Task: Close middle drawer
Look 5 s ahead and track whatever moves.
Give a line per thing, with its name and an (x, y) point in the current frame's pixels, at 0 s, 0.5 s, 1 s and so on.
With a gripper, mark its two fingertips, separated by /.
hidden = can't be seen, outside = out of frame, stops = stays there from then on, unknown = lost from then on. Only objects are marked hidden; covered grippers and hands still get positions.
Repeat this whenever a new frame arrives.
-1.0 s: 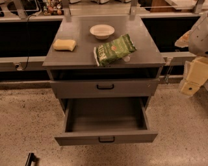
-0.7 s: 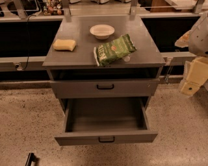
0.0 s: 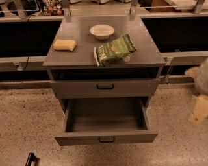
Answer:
robot gripper with yellow fingers: (186, 73)/(192, 123) (191, 81)/(196, 132) (180, 88)/(182, 136) (161, 94)/(163, 140) (152, 105)/(155, 147) (148, 115)/(153, 156) (145, 126)/(152, 165) (139, 139)/(143, 165) (136, 148)/(137, 159) (133, 152)/(133, 159) (129, 156)/(129, 159)

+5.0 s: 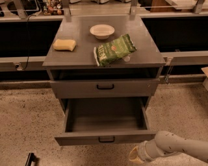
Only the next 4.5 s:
grey drawer with black handle: (106, 122) (106, 122) (106, 118) (106, 118) (106, 118) (106, 113) (105, 110) (105, 108) (105, 105) (105, 105)
robot gripper with yellow fingers: (129, 156)/(129, 159) (130, 150)/(131, 152) (132, 139)/(133, 141) (131, 137)/(131, 139) (127, 133)/(128, 135) (125, 126)/(125, 128) (122, 120)/(122, 122) (121, 115)/(122, 117) (121, 111)/(121, 112) (121, 110)/(121, 112)

